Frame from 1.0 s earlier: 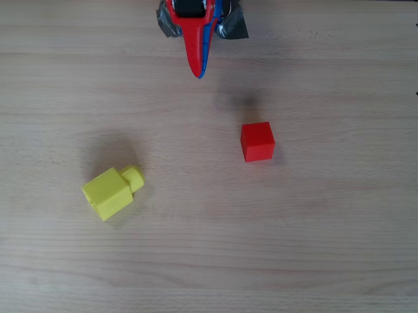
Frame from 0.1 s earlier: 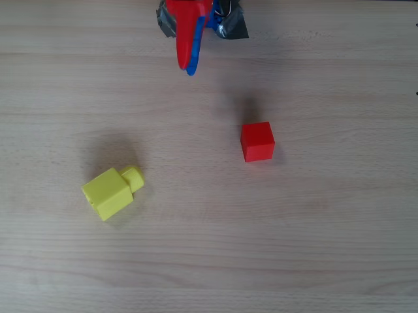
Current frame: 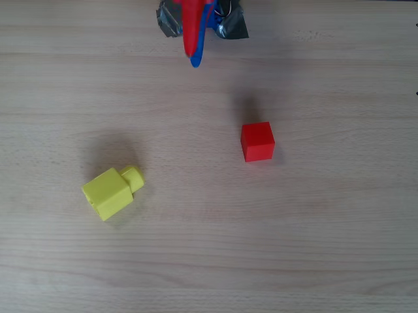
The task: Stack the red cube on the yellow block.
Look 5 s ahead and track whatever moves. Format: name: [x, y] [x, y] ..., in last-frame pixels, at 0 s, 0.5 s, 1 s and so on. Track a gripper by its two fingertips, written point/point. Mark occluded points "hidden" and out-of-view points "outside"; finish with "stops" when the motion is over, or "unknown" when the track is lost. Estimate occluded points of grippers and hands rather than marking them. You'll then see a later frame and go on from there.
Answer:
red cube: [257, 142] [257, 142] [257, 143] [257, 143] [262, 149] [253, 137] [238, 119] [154, 175] [115, 187] [98, 170] [94, 165]
gripper: [196, 68]/[190, 63] [238, 97]/[250, 106] [245, 128]/[262, 152] [255, 138]/[269, 156] [259, 139]/[267, 149] [247, 132]/[255, 144] [240, 106]/[246, 114] [164, 163]/[160, 178] [122, 172]/[112, 188] [108, 158]/[96, 174] [104, 150]/[92, 165]

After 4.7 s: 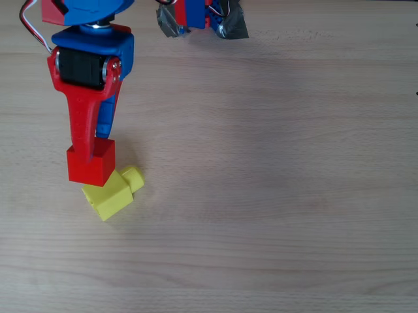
red cube: [91, 162] [96, 169] [101, 173] [106, 177] [99, 173] [99, 178] stops
gripper: [101, 147]/[88, 162] [108, 155]/[96, 170] [118, 161]/[107, 176] [116, 163]/[105, 179] [109, 162]/[93, 184] [111, 159]/[86, 195] [114, 151]/[89, 188] [189, 123]/[186, 155] [192, 65]/[189, 68] [193, 73]/[192, 83] [193, 74]/[192, 83]

